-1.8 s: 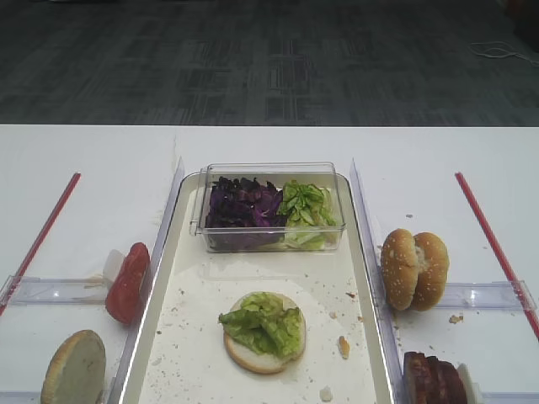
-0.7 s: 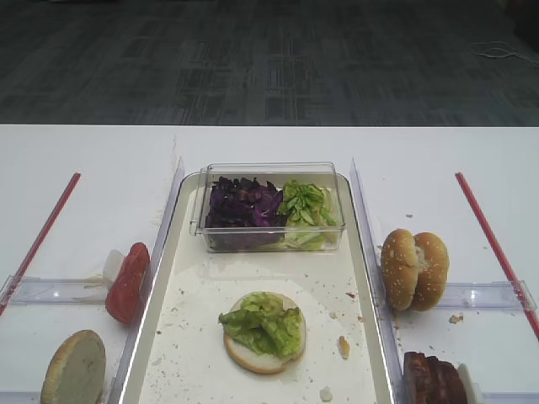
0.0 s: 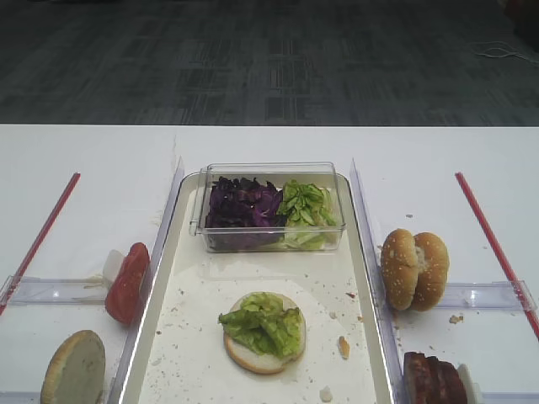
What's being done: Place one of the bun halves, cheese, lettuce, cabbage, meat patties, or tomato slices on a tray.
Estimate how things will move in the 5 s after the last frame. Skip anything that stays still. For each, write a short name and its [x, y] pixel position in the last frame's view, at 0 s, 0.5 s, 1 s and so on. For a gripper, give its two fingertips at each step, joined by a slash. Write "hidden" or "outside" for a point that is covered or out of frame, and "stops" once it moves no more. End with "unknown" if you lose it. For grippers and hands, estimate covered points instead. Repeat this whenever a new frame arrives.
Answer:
robot's left gripper: outside outside outside outside outside/[10, 267] [53, 267]/[95, 279] [116, 264]/[155, 279] [128, 268]/[167, 282] [135, 268]/[164, 279] [129, 265]/[155, 275] [131, 279]/[152, 287]

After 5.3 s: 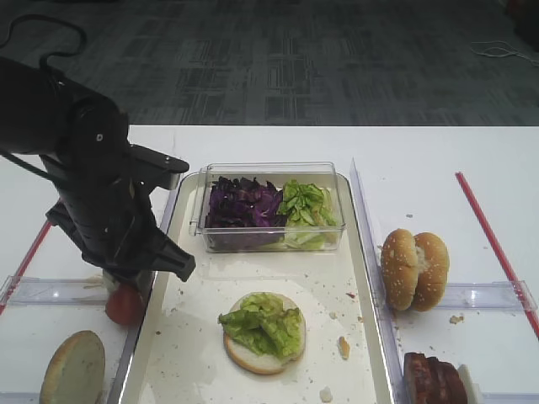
red tomato slice: [131, 284] [131, 284] [131, 283] [131, 283] [130, 283] [129, 280] [128, 276] [140, 271] [217, 272] [267, 284] [269, 305]
robot's left gripper: [135, 280]/[146, 284] [136, 278]/[144, 281] [133, 260]/[141, 262] [131, 267]/[140, 270] [128, 277]/[141, 282] [133, 278]/[137, 280] [130, 270]/[133, 271] [131, 255]/[135, 257] [226, 274]/[230, 275] [275, 270]/[278, 270] [273, 305]/[276, 305]

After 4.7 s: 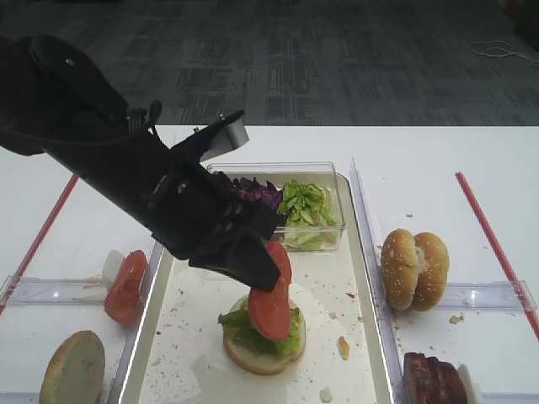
red tomato slice: [270, 290] [268, 313] [268, 319] [267, 326] [264, 328] stops
robot's left gripper: [273, 287]/[277, 287] [272, 308]/[275, 308] [270, 314]/[273, 314] [262, 314]/[281, 313] [242, 303]/[273, 300] [242, 298]/[273, 295] [244, 244]/[276, 242] [183, 253]/[215, 260] [115, 250]/[150, 263] [53, 234]/[91, 238] outside/[8, 232]

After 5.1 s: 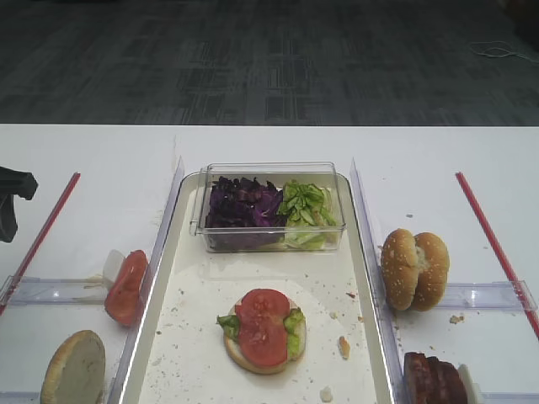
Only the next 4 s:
robot's left gripper: outside/[6, 234] outside outside outside outside stops

